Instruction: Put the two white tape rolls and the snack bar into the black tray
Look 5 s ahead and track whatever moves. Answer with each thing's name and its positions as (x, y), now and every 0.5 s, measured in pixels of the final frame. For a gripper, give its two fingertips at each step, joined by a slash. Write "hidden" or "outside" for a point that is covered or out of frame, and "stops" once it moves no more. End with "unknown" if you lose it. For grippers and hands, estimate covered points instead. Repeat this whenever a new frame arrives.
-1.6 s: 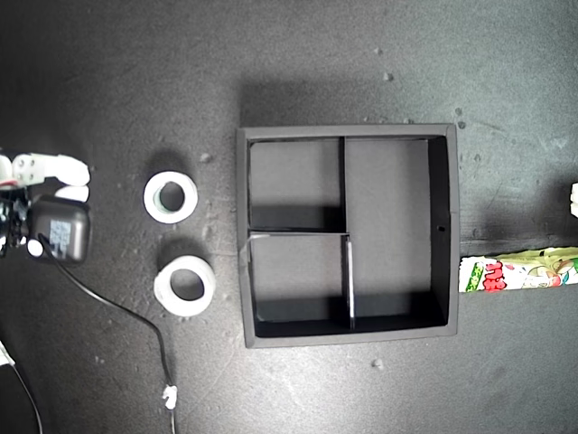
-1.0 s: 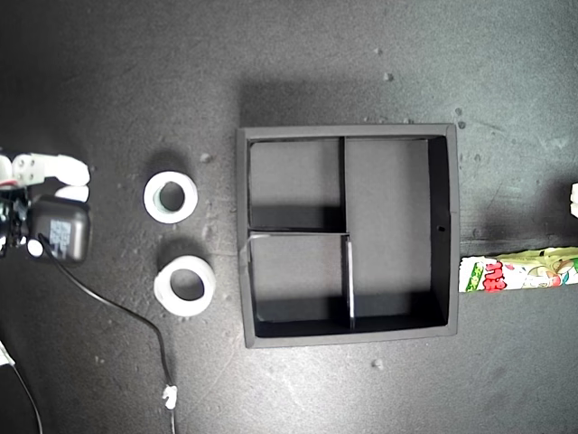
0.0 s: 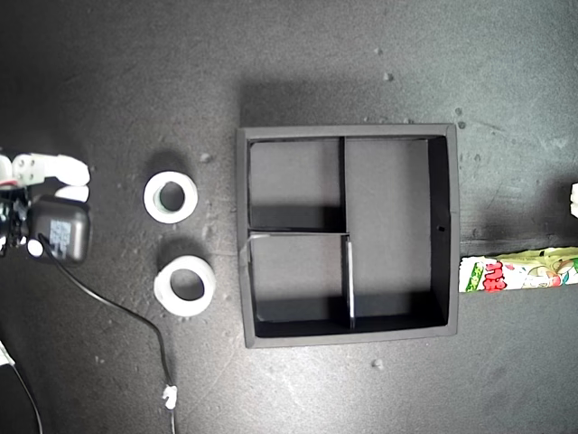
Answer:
smaller white tape roll: (171, 197) (171, 197) (171, 197) (171, 197) (171, 197) (171, 197) (171, 197) (171, 197) (170, 197) (170, 197) (166, 181)
left gripper: (88, 176)/(88, 193) (88, 176)/(88, 193) (81, 155)/(82, 172) (70, 127)/(72, 146) (82, 138)/(84, 163) (118, 149)/(117, 186) (147, 160)/(139, 206) (170, 187)/(154, 231) (177, 196)/(158, 239) (176, 196)/(156, 237) (173, 182)/(165, 213)
right gripper: (572, 193)/(572, 208) (572, 193)/(572, 208) (573, 184)/(571, 198) (569, 163)/(564, 175) (558, 159)/(552, 171) (548, 180)/(543, 195) (555, 192)/(549, 211) (564, 236)/(566, 259) (561, 245)/(562, 266) (556, 260)/(554, 278) (549, 259)/(553, 290)

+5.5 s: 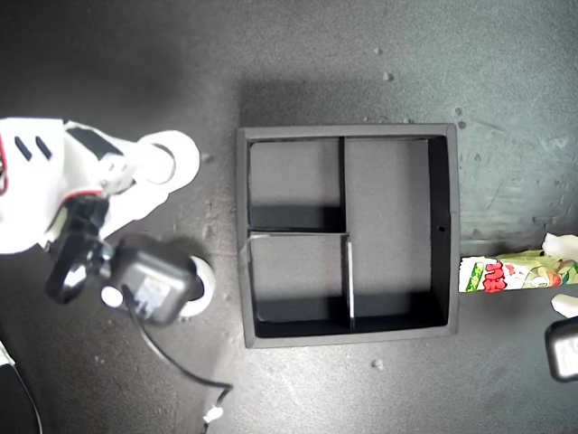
smaller white tape roll: (166, 162) (237, 203) (307, 244) (310, 262) (304, 272) (305, 274) (308, 274) stops
colorful wrapped snack bar: (544, 269) (551, 268) (558, 266) (554, 244) (548, 194) (540, 160) (527, 150) (545, 142) (560, 135) (565, 167) (576, 244)
left gripper: (169, 168)/(167, 193) (242, 209)/(239, 232) (316, 250)/(311, 272) (318, 268)/(312, 289) (312, 277)/(306, 298) (314, 279)/(307, 300) (317, 280)/(311, 301) stops
right gripper: (545, 243)/(553, 302) (550, 243)/(555, 293) (556, 242)/(558, 284) (557, 222)/(553, 258) (556, 178)/(547, 210) (548, 148)/(536, 180) (533, 138)/(518, 170) (550, 131)/(535, 162) (561, 124)/(544, 155) (561, 150)/(545, 190) (573, 220)/(567, 264)

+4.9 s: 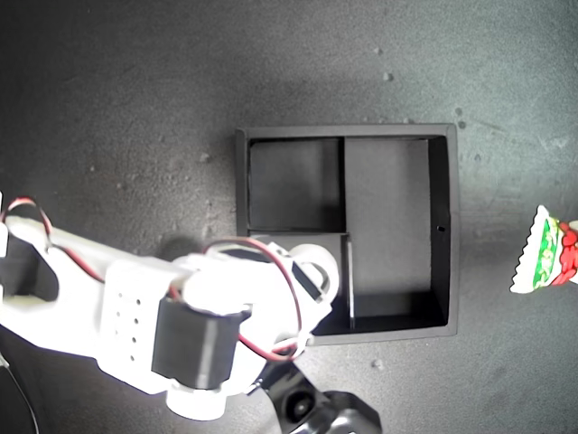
smaller white tape roll: (310, 273) (308, 272) (308, 280) (310, 280) (311, 279) (305, 298) (303, 304) (305, 303) (296, 301) stops
colorful wrapped snack bar: (576, 256) (574, 199) (551, 161) (554, 219) (561, 260) (551, 254) (472, 256) (429, 271) (396, 261) (359, 227) (359, 226)
left gripper: (320, 278)/(313, 299) (318, 278)/(312, 298) (317, 285)/(310, 306) (319, 285)/(311, 306) (320, 285)/(312, 306) (314, 304)/(306, 324) (312, 308)/(304, 330) (317, 306)/(303, 332) (320, 288)/(297, 330) (310, 267)/(286, 324) (290, 275)/(266, 333)
right gripper: (574, 229)/(571, 273) (569, 187)/(552, 229) (557, 149)/(535, 167) (560, 208)/(543, 208) (567, 250)/(553, 239) (549, 249)/(534, 238) (461, 262)/(445, 259) (416, 277)/(399, 277) (402, 277)/(379, 274) (404, 265)/(378, 256) (435, 263)/(415, 254)

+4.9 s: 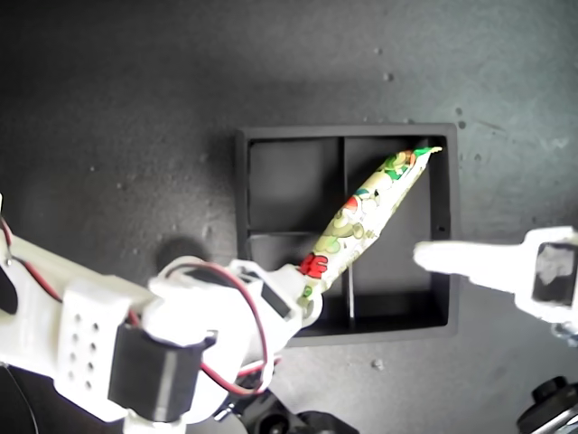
larger white tape roll: (185, 286) (185, 286) (185, 286) (185, 286) (186, 285) (187, 265) (188, 241) (177, 242) (167, 253) (158, 248) (194, 208)
left gripper: (302, 277)/(275, 335) (243, 266)/(229, 325) (180, 242)/(172, 299) (187, 272)/(175, 324) (195, 284)/(185, 316) (194, 267)/(187, 293) (192, 245)/(188, 268) (179, 243)/(177, 271) (165, 248)/(165, 283) (159, 245)/(158, 276) (198, 210)/(193, 235)

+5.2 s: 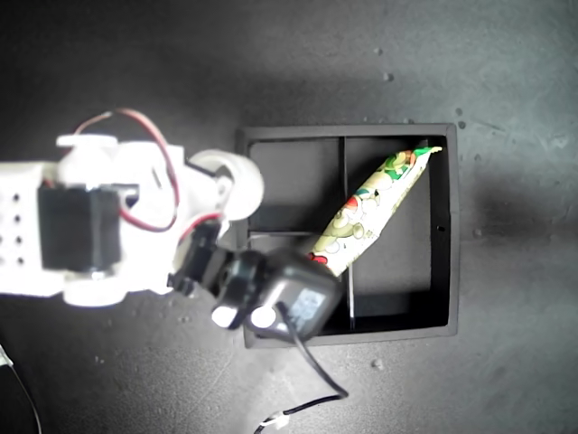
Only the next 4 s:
larger white tape roll: (225, 185) (275, 169) (294, 183) (312, 197) stops
left gripper: (228, 187)/(220, 213) (300, 169)/(281, 205) (280, 156)/(260, 205) (260, 142)/(239, 205) (121, 132)/(117, 170) (107, 159)/(104, 184) (103, 168)/(100, 184) (109, 165)/(109, 181) (98, 179)/(98, 196)
right gripper: outside outside outside outside outside (576, 171)/(576, 184) (560, 175)/(558, 187) (568, 189)/(567, 203) (572, 208)/(572, 222)

